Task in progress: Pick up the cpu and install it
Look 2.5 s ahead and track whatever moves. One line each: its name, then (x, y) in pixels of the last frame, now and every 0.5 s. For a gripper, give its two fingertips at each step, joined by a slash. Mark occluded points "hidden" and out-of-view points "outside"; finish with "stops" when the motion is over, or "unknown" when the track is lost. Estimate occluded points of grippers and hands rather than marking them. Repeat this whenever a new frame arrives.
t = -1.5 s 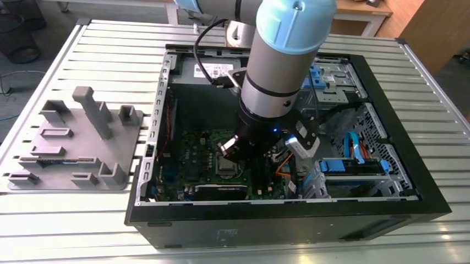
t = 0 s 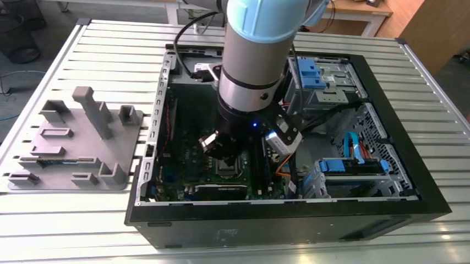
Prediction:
gripper: (235, 172)/(235, 172) (235, 167)/(235, 167) (234, 164)/(234, 164) stops

